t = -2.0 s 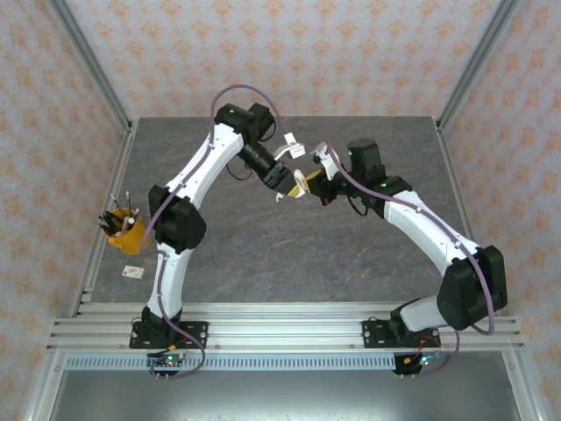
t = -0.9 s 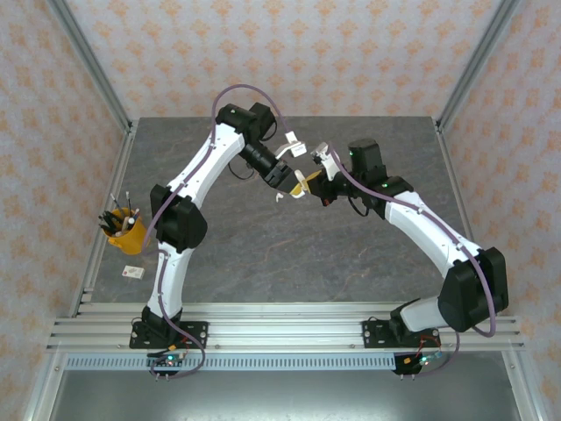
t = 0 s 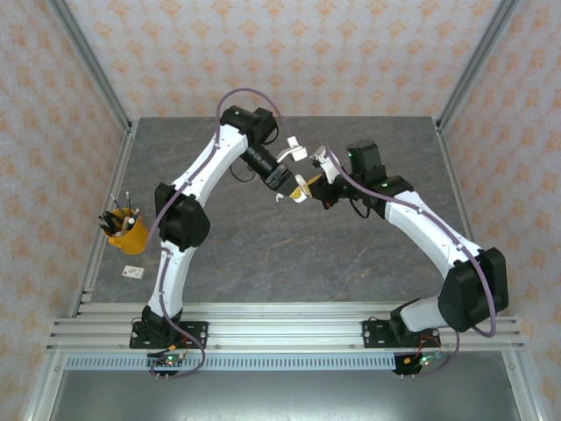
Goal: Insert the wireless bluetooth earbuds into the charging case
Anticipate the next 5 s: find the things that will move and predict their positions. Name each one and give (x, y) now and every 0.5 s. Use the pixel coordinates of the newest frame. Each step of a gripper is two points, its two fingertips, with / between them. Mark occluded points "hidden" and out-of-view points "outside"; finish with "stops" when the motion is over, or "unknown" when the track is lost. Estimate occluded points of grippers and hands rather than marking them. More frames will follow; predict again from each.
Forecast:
white charging case: (302, 189) (302, 189) (297, 182) (292, 175) (277, 170) (262, 165) (264, 159) (259, 154) (255, 147) stops
robot's left gripper: (296, 195)/(299, 197) (297, 196)/(299, 198) (297, 195)/(299, 197) (288, 182)/(291, 185) (267, 152)/(272, 156) (255, 162)/(261, 165) (266, 163)/(271, 168) (261, 156)/(265, 161) (258, 151)/(263, 155) stops
robot's right gripper: (308, 187)/(308, 186) (309, 186)/(309, 186) (310, 179)/(318, 172) (329, 163)/(360, 149) (336, 159)/(369, 158) (332, 171)/(360, 179) (298, 179)/(321, 188) (281, 179)/(299, 186) (277, 188)/(292, 194) (276, 190)/(289, 195) (274, 193)/(286, 198)

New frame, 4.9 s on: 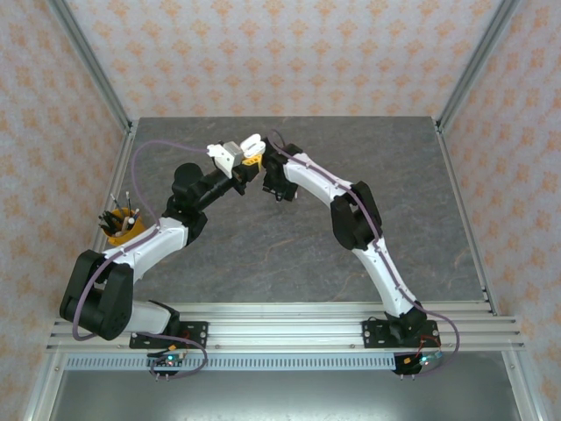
white charging case: (252, 146) (251, 146) (251, 146) (251, 146) (250, 146) (248, 146) (247, 146) (264, 146) (283, 142) (291, 129) (294, 125)
robot's left gripper: (255, 151)/(260, 155) (253, 150)/(258, 155) (253, 150)/(258, 155) (253, 150)/(258, 155) (252, 150)/(257, 154) (250, 150)/(255, 154) (249, 150)/(254, 154) (267, 153)/(271, 158) (288, 142)/(293, 147) (295, 126)/(300, 131) (297, 129)/(302, 133)
robot's right gripper: (274, 191)/(286, 196) (276, 195)/(286, 199) (277, 195)/(285, 198) (278, 196)/(284, 198) (283, 205)/(290, 207) (291, 205)/(297, 207) (301, 176)/(308, 178) (308, 136)/(316, 138) (310, 109)/(318, 110) (304, 109)/(311, 110) (293, 114)/(298, 114)

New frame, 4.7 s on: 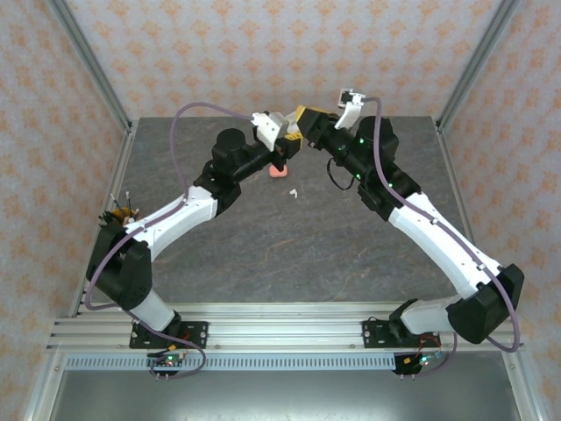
white charging case: (294, 125) (294, 125) (295, 125) (296, 123) (298, 122) (299, 122) (301, 124) (303, 122) (303, 121) (304, 125) (304, 131)
robot's left gripper: (297, 127)/(302, 132) (297, 129)/(302, 134) (298, 130)/(303, 134) (300, 129)/(304, 133) (302, 128)/(307, 132) (304, 128)/(308, 132) (305, 130)/(310, 134) (306, 127)/(311, 131) (306, 128)/(311, 131) (307, 128)/(312, 132) (309, 138)/(313, 142)
robot's right gripper: (300, 109)/(305, 110) (294, 113)/(299, 114) (304, 114)/(309, 115) (300, 115)/(305, 116) (298, 117)/(302, 117) (297, 117)/(301, 117) (298, 121)/(302, 121) (300, 123)/(305, 122) (299, 125)/(306, 125) (299, 124)/(309, 124) (306, 123)/(316, 124)

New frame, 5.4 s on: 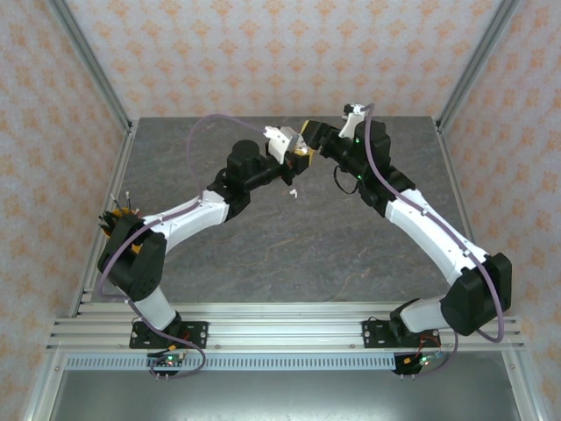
white charging case: (302, 142) (303, 160) (302, 161) (302, 164) stops
robot's left gripper: (307, 147)/(312, 151) (303, 163)/(307, 168) (303, 166)/(307, 171) (303, 168)/(307, 172) stops
robot's right gripper: (306, 124)/(319, 128) (313, 144)/(327, 151) (307, 160)/(318, 171) (301, 163)/(310, 173) (298, 164)/(306, 172) (298, 163)/(304, 170) (298, 166)/(304, 173) (297, 169)/(303, 176) (298, 172)/(303, 177) (300, 172)/(304, 176) (304, 171)/(307, 174)

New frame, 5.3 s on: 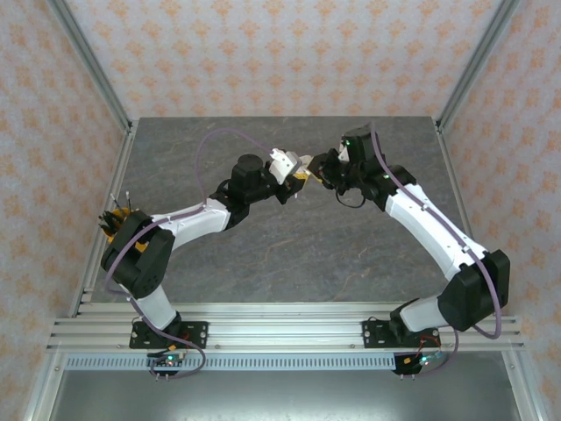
white charging case: (302, 167) (303, 168) (303, 169) (303, 171) (303, 172) (303, 176) (302, 185) (301, 189) (296, 186) (291, 170) (287, 164)
white earbud: (308, 173) (307, 175) (306, 176) (306, 177) (306, 178) (306, 182) (306, 191) (311, 195) (320, 205) (326, 223) (329, 232)
robot's left gripper: (303, 171)/(306, 175) (304, 172)/(307, 176) (305, 173)/(308, 178) (305, 175)/(308, 181) (305, 176)/(308, 181) (306, 176)/(309, 181) (307, 188)/(310, 192) (302, 194)/(305, 198) (294, 194)/(298, 198) (289, 172)/(293, 176) (285, 168)/(290, 172)
robot's right gripper: (309, 168)/(312, 171) (309, 171)/(312, 174) (307, 173)/(310, 176) (309, 175)/(312, 178) (309, 177)/(311, 179) (309, 175)/(311, 177) (308, 185)/(310, 187) (310, 193)/(312, 195) (326, 202)/(327, 204) (330, 226)/(331, 227) (329, 227)/(336, 234)

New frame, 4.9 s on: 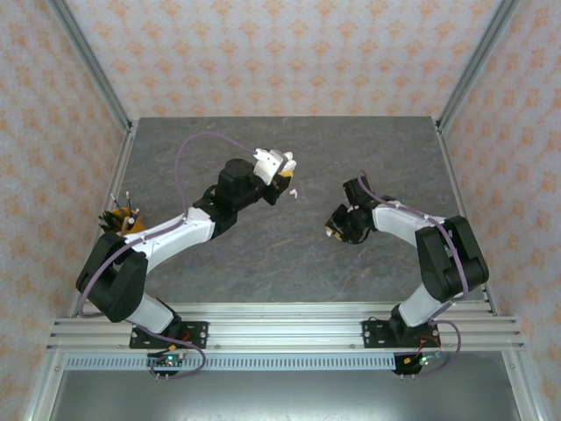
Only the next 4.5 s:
white earbud: (329, 232) (329, 232) (327, 232) (323, 232) (323, 232) (323, 232) (323, 232) (322, 232) (320, 237) (319, 244)
robot's right gripper: (330, 228)/(335, 233) (329, 226)/(340, 236) (313, 214)/(322, 222) (315, 211)/(329, 222) (316, 220)/(331, 230) (301, 217)/(313, 224) (293, 227)/(306, 233) (305, 213)/(319, 219) (303, 223)/(317, 228) (301, 237)/(317, 240)

